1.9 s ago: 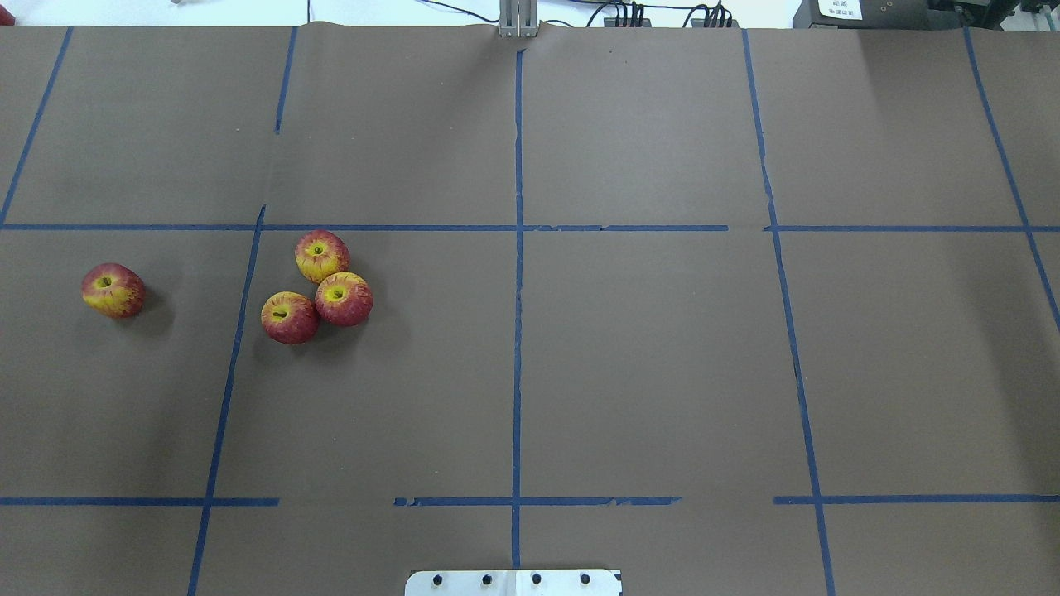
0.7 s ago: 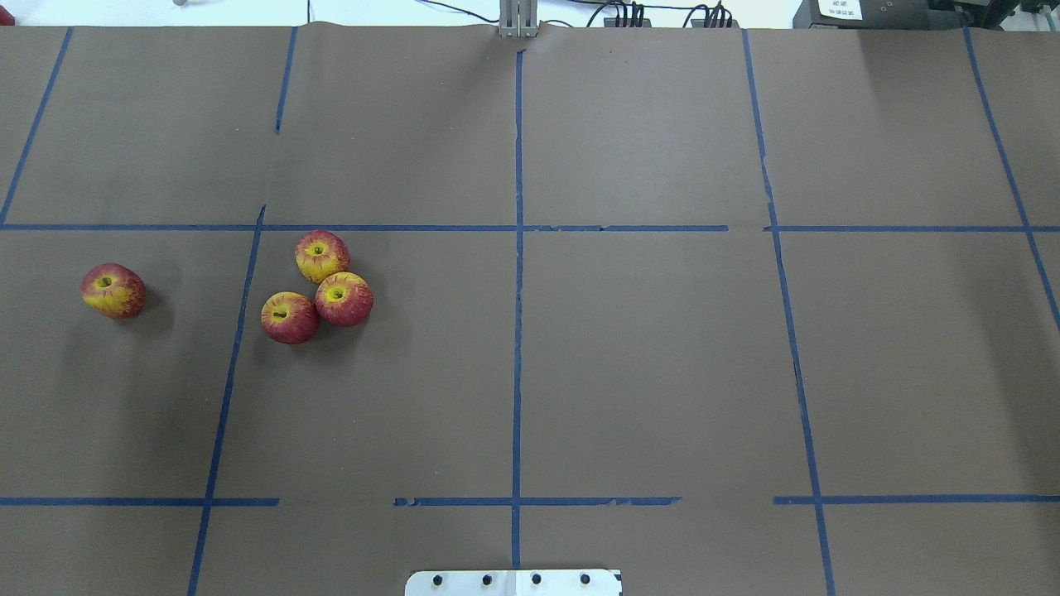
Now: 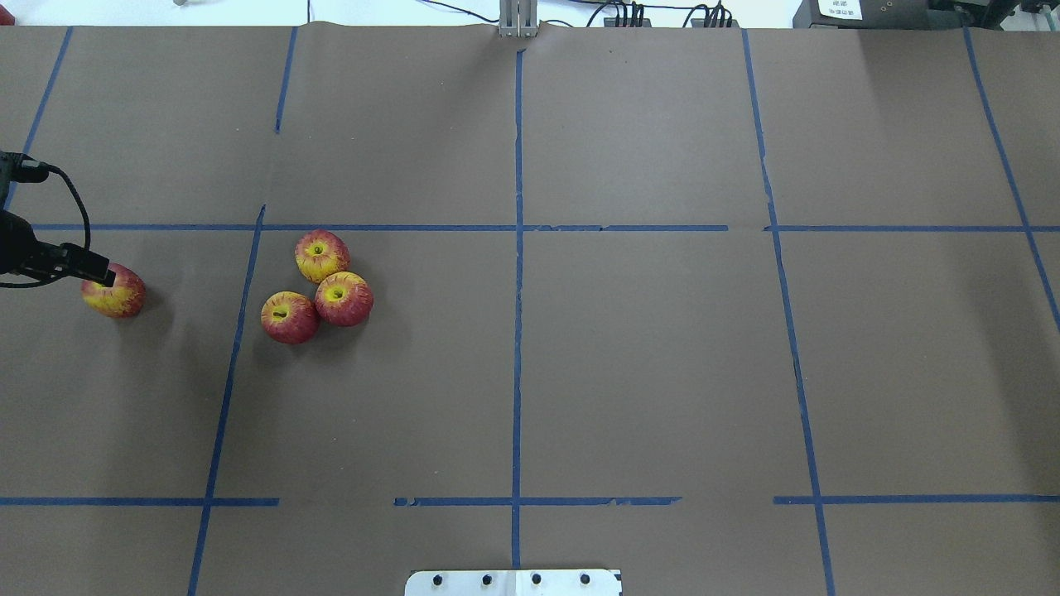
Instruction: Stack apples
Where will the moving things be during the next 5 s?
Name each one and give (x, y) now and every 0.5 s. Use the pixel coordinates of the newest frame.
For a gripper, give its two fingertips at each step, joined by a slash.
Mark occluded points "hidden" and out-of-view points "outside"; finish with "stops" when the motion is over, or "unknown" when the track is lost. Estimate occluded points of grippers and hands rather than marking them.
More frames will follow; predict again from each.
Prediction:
red-yellow apple: (113, 290) (113, 290) (121, 283) (131, 275) (141, 268) (226, 257) (305, 250) (307, 261) (308, 270) (303, 275) (301, 276)
robot's left gripper: (53, 275)/(112, 280) (76, 287)/(133, 293) (79, 285)/(137, 291) (87, 281)/(139, 287) (118, 263)/(163, 262) (243, 234)/(285, 221) (284, 245)/(327, 232) (285, 259)/(329, 247) (288, 267)/(332, 255) (280, 272)/(326, 261) (279, 276)/(325, 264)

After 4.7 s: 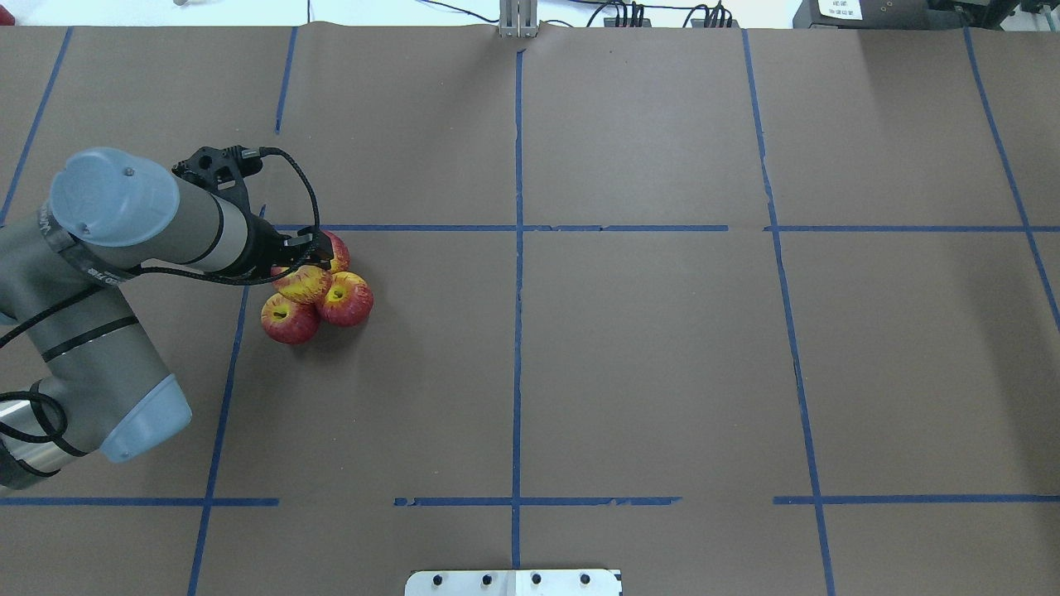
robot's left gripper: (280, 273)/(325, 261) (277, 277)/(327, 264) (268, 268)/(329, 253) (152, 224)/(220, 223) outside outside outside outside outside outside outside

